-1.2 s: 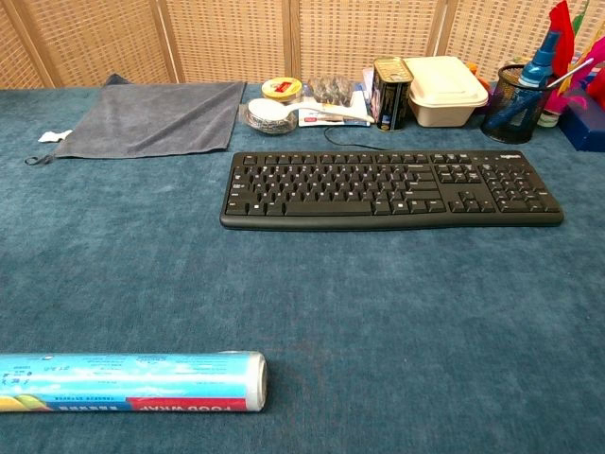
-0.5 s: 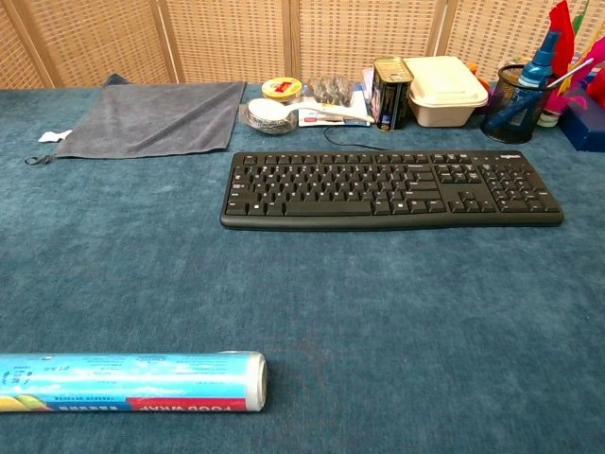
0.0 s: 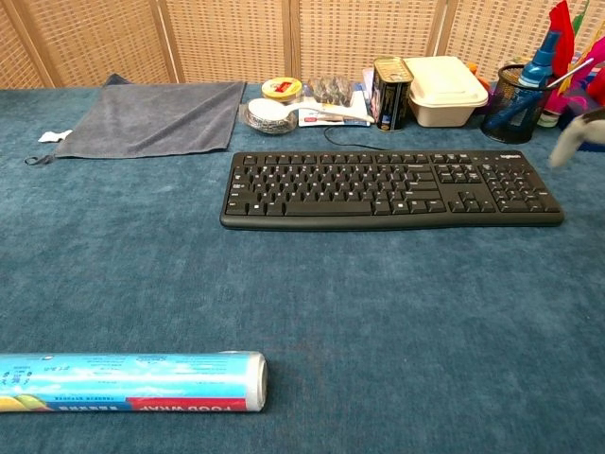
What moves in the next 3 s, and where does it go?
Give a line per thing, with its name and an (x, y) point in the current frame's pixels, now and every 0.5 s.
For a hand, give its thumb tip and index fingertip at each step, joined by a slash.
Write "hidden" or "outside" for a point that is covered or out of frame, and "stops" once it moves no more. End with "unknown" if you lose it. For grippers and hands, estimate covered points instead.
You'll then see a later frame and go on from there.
right robot hand: (603, 163)/(554, 164) (588, 184)/(535, 186) (588, 196)/(540, 199) (593, 202)/(548, 205) (596, 188)/(556, 189) (603, 149)/(574, 143) outside

